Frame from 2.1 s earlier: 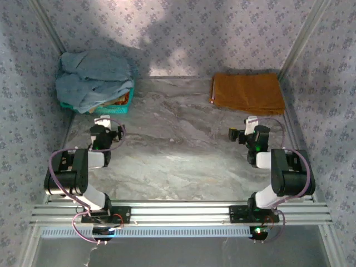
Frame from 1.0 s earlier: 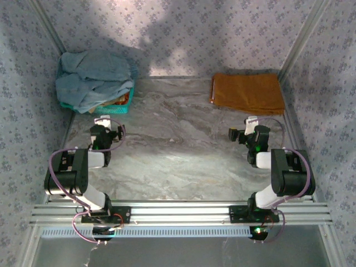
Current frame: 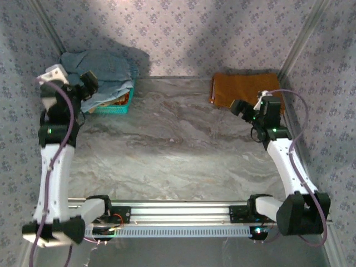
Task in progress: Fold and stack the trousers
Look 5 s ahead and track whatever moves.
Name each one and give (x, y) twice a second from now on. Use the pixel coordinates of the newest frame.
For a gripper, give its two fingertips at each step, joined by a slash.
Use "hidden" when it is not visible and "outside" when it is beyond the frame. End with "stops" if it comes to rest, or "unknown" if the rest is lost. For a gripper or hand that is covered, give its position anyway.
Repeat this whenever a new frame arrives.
blue drawstring jeans: (96, 72) (96, 72) (96, 72) (109, 80) (132, 95) (155, 110) (162, 123) (158, 135) (157, 138) (161, 137) (171, 135)
robot's left gripper: (67, 87)/(88, 75) (83, 94)/(103, 91) (93, 86)/(94, 86) (106, 45)/(108, 45) (178, 92)/(179, 93) (211, 130)/(212, 131) (157, 139)/(160, 139) (146, 126)/(170, 130) (200, 126)/(217, 133) (201, 138)/(202, 138) (232, 124)/(232, 124)
robot's right gripper: (236, 103)/(252, 112) (222, 112)/(238, 120) (220, 113)/(235, 120) (218, 113)/(233, 120) (231, 109)/(246, 118) (243, 118)/(258, 130) (246, 119)/(260, 132) (240, 121)/(254, 134) (253, 124)/(266, 139) (255, 123)/(267, 138) (265, 124)/(274, 141)

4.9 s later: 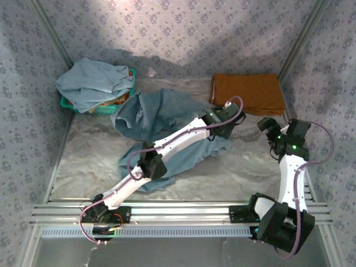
blue drawstring jeans: (167, 135) (178, 135) (171, 137) (163, 139) (157, 139) (152, 137) (149, 137) (150, 140) (150, 142) (163, 145) (180, 149)
robot's left gripper: (220, 127)/(221, 128) (204, 111)/(205, 112) (114, 156)/(135, 151) (180, 145)/(193, 152) (186, 154)/(189, 156) (174, 122)/(174, 122) (74, 113)/(88, 107) (99, 144)/(119, 135) (125, 153)/(129, 152) (159, 159)/(160, 159) (166, 146)/(184, 147)
robot's right gripper: (261, 123)/(271, 139) (256, 118)/(266, 134) (234, 122)/(248, 133) (234, 127)/(249, 139) (241, 128)/(255, 141) (237, 127)/(251, 139) (206, 127)/(222, 134) (173, 138)/(189, 138) (174, 138)/(174, 138) (214, 131)/(215, 131) (220, 129)/(232, 133)

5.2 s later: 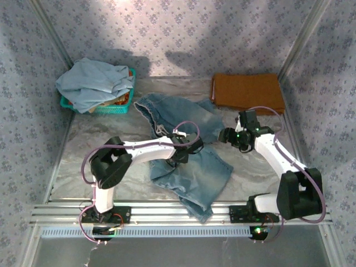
blue drawstring jeans: (187, 150) (182, 153) (178, 154) (176, 154) (169, 153) (164, 153) (162, 154) (162, 154) (164, 154) (166, 156) (165, 160)
robot's left gripper: (170, 154)/(180, 156) (146, 150)/(147, 150) (96, 167)/(111, 156) (119, 164)/(136, 157) (128, 159)/(129, 159) (122, 156)/(123, 155) (119, 156)/(120, 156) (118, 155)/(119, 155) (109, 150)/(109, 150) (98, 152)/(99, 152) (88, 166)/(89, 165)
robot's right gripper: (221, 138)/(233, 143) (213, 156)/(225, 160) (215, 153)/(230, 158) (222, 168)/(232, 172) (198, 147)/(198, 148) (145, 142)/(157, 141) (194, 179)/(208, 177) (200, 198)/(203, 197) (232, 150)/(232, 151) (262, 147)/(262, 147) (270, 147)/(280, 155)

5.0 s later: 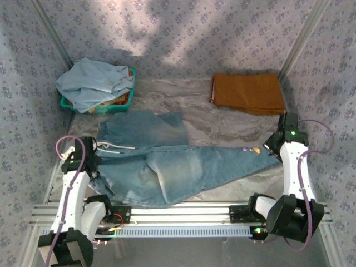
blue drawstring jeans: (165, 160) (162, 160) (160, 157) (165, 142) (170, 127) (168, 139) (166, 152) (166, 157) (166, 157) (167, 159) (170, 163)
robot's left gripper: (88, 166)/(89, 165) (83, 161)/(84, 160) (85, 162)/(86, 161) (86, 160)/(86, 159) (79, 139)/(80, 138) (83, 163)/(86, 158) (86, 159)/(96, 142) (135, 118)/(153, 113) (165, 120)/(175, 120) (160, 108)/(160, 108) (109, 161)/(109, 161)
robot's right gripper: (270, 147)/(280, 155) (254, 153)/(265, 166) (256, 165)/(257, 167) (257, 145)/(258, 145) (271, 86)/(272, 87) (269, 157)/(274, 168) (229, 157)/(234, 160) (228, 149)/(234, 152) (224, 139)/(233, 144) (218, 135)/(227, 139) (182, 140)/(193, 141)

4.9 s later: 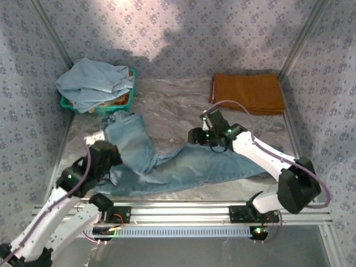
blue drawstring jeans: (170, 162) (170, 165) (170, 165) (170, 164) (174, 160) (177, 157) stops
robot's left gripper: (115, 149)/(115, 149) (93, 171)/(93, 171) (88, 174)/(88, 174) (90, 172)/(90, 171) (112, 151)/(112, 151) (130, 126)/(149, 118) (115, 153)/(129, 142) (107, 153)/(119, 139) (110, 158)/(122, 145) (111, 156)/(121, 146) (112, 154)/(121, 144)
robot's right gripper: (190, 138)/(200, 139) (148, 140)/(160, 139) (130, 148)/(138, 147) (137, 138)/(137, 138) (165, 118)/(165, 118) (242, 125)/(242, 125) (206, 115)/(210, 116) (172, 140)/(184, 138) (216, 121)/(226, 127) (214, 119)/(214, 119) (194, 115)/(194, 115)

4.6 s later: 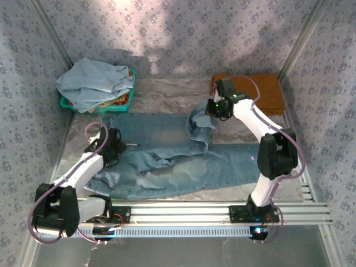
robot's left gripper: (112, 155)/(120, 146) (113, 154)/(121, 144) (116, 159)/(123, 150) (114, 161)/(121, 152) (114, 161)/(122, 153) (113, 160)/(119, 152) (111, 161)/(117, 154) (110, 159)/(118, 150) (108, 156)/(113, 146) (97, 154)/(103, 143) (115, 134)/(124, 126)
robot's right gripper: (209, 112)/(209, 113) (200, 117)/(200, 116) (253, 142)/(267, 149) (261, 134)/(273, 149) (252, 129)/(254, 132) (248, 85)/(249, 86) (265, 140)/(265, 140) (268, 137)/(274, 147) (225, 138)/(236, 141) (213, 147)/(224, 147) (228, 141)/(229, 141)

